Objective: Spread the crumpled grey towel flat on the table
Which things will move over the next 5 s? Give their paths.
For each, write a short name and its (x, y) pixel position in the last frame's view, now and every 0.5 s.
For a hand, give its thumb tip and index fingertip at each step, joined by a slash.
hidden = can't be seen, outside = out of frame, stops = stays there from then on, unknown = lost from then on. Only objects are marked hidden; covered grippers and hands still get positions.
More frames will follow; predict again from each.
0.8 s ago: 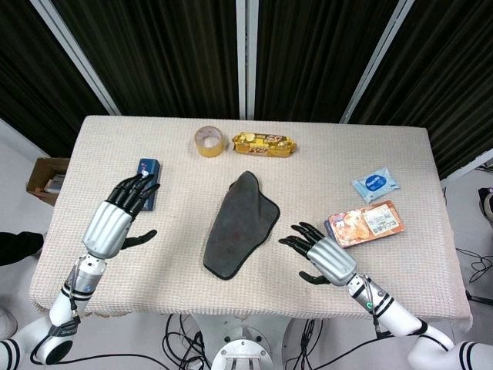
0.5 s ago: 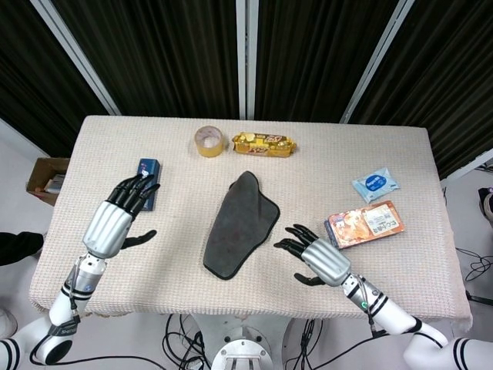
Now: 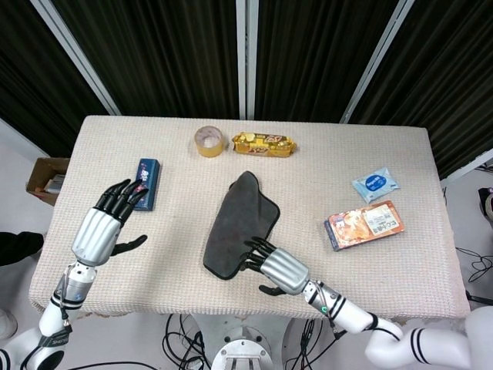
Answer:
grey towel with green underside: (240, 226) (239, 226) (238, 226) (237, 225) (237, 223) (240, 215) (242, 206) (236, 195) (225, 193) (222, 195) (237, 190)
left robot hand: (146, 237)/(148, 190) (137, 239)/(135, 191) (132, 240)/(128, 192) (131, 240)/(126, 192) (128, 240)/(122, 192) (145, 240)/(141, 193) (183, 240)/(183, 198) (205, 239)/(206, 201) (200, 233)/(202, 203) (191, 229)/(193, 209) (182, 215)/(186, 202)
right robot hand: (260, 288)/(240, 269) (241, 282)/(227, 266) (226, 277)/(216, 263) (221, 274)/(211, 262) (220, 262)/(213, 251) (234, 223)/(230, 211) (234, 180)/(230, 164) (219, 155)/(214, 143) (208, 149)/(204, 138) (217, 156)/(213, 146) (255, 162)/(250, 148)

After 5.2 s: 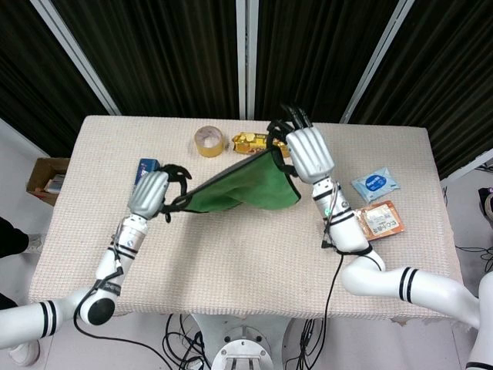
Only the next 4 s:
grey towel with green underside: (246, 186) (230, 163) (227, 186) (230, 210) (231, 217) (233, 226) stops
left robot hand: (179, 207)/(183, 195) (173, 178)/(172, 167) (174, 209)/(174, 198) (179, 246)/(181, 234) (180, 254)/(181, 241) (172, 261)/(182, 244) (152, 250)/(162, 216) (99, 241)/(95, 195) (62, 257)/(49, 210)
right robot hand: (276, 161)/(269, 145) (278, 155)/(271, 140) (278, 195)/(273, 184) (283, 237)/(278, 227) (288, 248)/(282, 240) (285, 260)/(279, 247) (309, 252)/(294, 228) (362, 228)/(356, 195) (405, 236)/(408, 197)

